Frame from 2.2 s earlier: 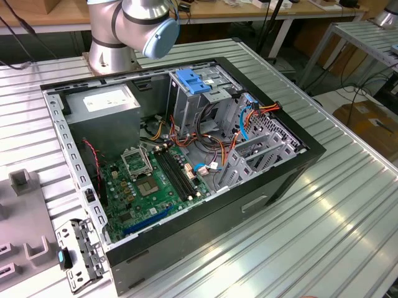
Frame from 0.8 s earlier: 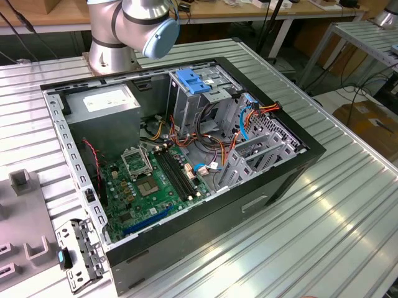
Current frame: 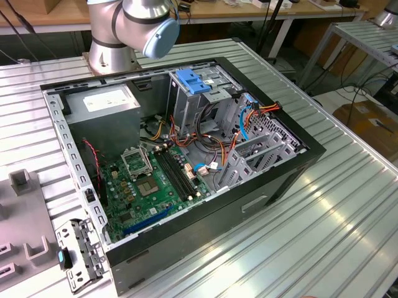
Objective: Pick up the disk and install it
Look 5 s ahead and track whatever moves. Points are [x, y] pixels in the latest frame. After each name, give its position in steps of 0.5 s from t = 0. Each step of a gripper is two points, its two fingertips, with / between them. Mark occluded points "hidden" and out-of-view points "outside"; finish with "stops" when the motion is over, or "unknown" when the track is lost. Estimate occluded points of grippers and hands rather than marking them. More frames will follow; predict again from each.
hard disk in blue caddy: hidden hidden hidden hidden hidden hidden [3, 106] [5, 100] [7, 88] [10, 76] [13, 72]

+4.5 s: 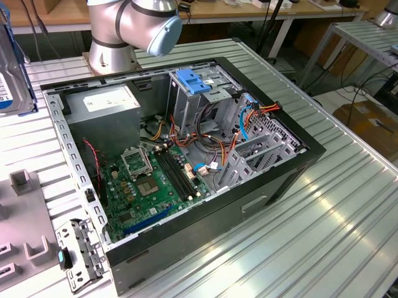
hard disk in blue caddy: [10, 76] [13, 72] [16, 69] [19, 69] [23, 69] [26, 68] [37, 67] [47, 66] [58, 66] [63, 67] [70, 68]
gripper: outside outside outside outside outside outside [2, 45]/[5, 57] [24, 43]/[28, 54] [34, 43]/[39, 54] [39, 45]/[44, 56] [45, 47]/[51, 58]

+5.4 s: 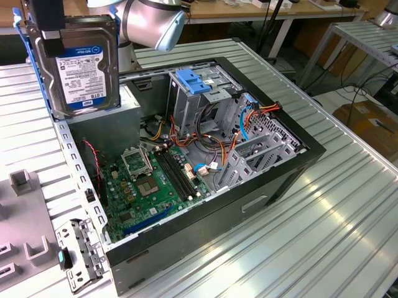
hard disk in blue caddy: [76, 68] [88, 66] [100, 65] [111, 63] [122, 62] [128, 61] [134, 60] [139, 60] [140, 60] [141, 61] [143, 64]
gripper: [53, 46]/[59, 57] [65, 45]/[71, 56] [80, 44]/[87, 54] [94, 42]/[101, 52] [108, 40]/[115, 50] [122, 39]/[129, 48] [122, 39]/[129, 48] [122, 39]/[130, 48] [123, 39]/[130, 49] [124, 41]/[131, 50] [125, 42]/[133, 52]

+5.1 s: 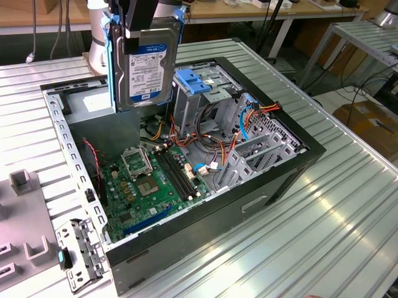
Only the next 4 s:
hard disk in blue caddy: [143, 64] [146, 67] [149, 71] [151, 73] [155, 75] [165, 73] [171, 72] [176, 73] [179, 74]
gripper: [126, 43]/[133, 53] [128, 46]/[136, 56] [131, 50]/[139, 60] [134, 54]/[142, 64] [137, 56]/[145, 66] [147, 54]/[155, 65] [156, 53]/[164, 63] [160, 53]/[169, 63] [162, 55]/[171, 65]

